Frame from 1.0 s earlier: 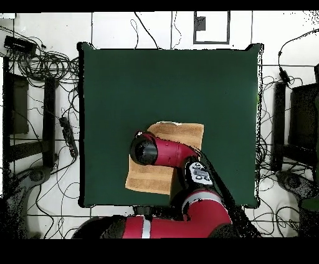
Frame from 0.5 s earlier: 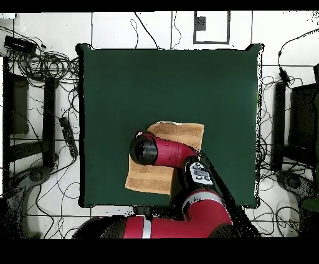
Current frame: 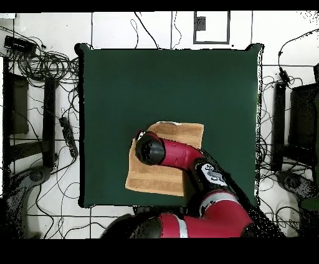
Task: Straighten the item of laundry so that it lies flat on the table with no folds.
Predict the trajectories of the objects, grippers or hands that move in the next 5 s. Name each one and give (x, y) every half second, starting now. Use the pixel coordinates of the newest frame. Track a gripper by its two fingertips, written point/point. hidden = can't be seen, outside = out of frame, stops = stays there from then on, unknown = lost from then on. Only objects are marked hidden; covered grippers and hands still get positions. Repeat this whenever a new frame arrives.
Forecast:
tan towel: (165, 158) (161, 157) (157, 155) (155, 155) (155, 156) (155, 159) (153, 164) (150, 166) (143, 163) stops
gripper: (150, 136)/(150, 136) (145, 136)/(145, 136) (137, 136)/(137, 136) (134, 136)/(134, 136) (135, 140)/(135, 141) (133, 150)/(133, 150) (127, 165)/(127, 165) (123, 171)/(124, 171) (121, 167)/(124, 164) (121, 160)/(125, 157) (125, 156)/(131, 152)

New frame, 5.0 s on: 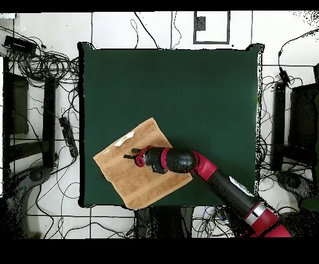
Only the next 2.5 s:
tan towel: (143, 163) (143, 163) (149, 164) (153, 165) stops
gripper: (125, 156)/(131, 152) (124, 156)/(132, 152) (140, 157)/(149, 154) (158, 156)/(167, 155) (166, 152)/(176, 152) (175, 150)/(185, 150)

